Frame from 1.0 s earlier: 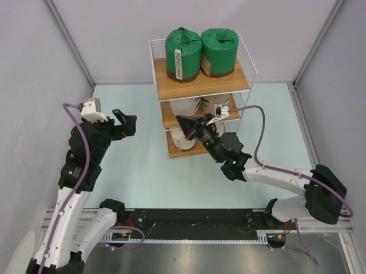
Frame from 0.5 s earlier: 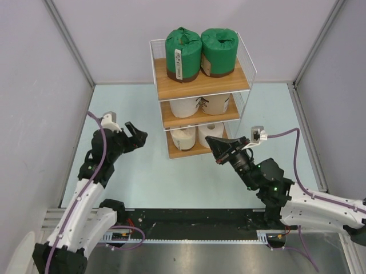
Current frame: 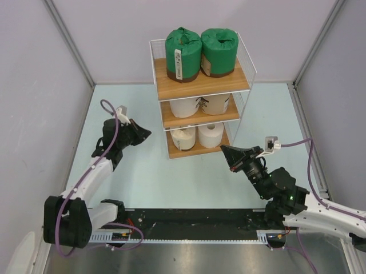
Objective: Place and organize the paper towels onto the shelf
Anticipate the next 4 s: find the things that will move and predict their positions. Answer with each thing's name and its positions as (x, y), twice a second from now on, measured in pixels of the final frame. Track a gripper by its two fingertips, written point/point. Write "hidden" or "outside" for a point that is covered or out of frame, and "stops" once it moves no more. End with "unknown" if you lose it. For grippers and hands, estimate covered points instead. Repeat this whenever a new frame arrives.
robot's left gripper: (150, 132)/(150, 132) (160, 126)/(160, 126) (168, 131)/(168, 131) (173, 134)/(173, 134) (176, 134)/(176, 134) (175, 134)/(175, 134) (169, 131)/(169, 131) (132, 128)/(147, 126) (111, 141)/(132, 135)
robot's right gripper: (222, 145)/(222, 145) (222, 149)/(222, 149) (224, 149)/(224, 149) (227, 149)/(227, 149) (229, 150)/(229, 150) (230, 150)/(230, 150) (233, 150)/(233, 150) (246, 149)/(253, 149) (261, 143)/(278, 149)

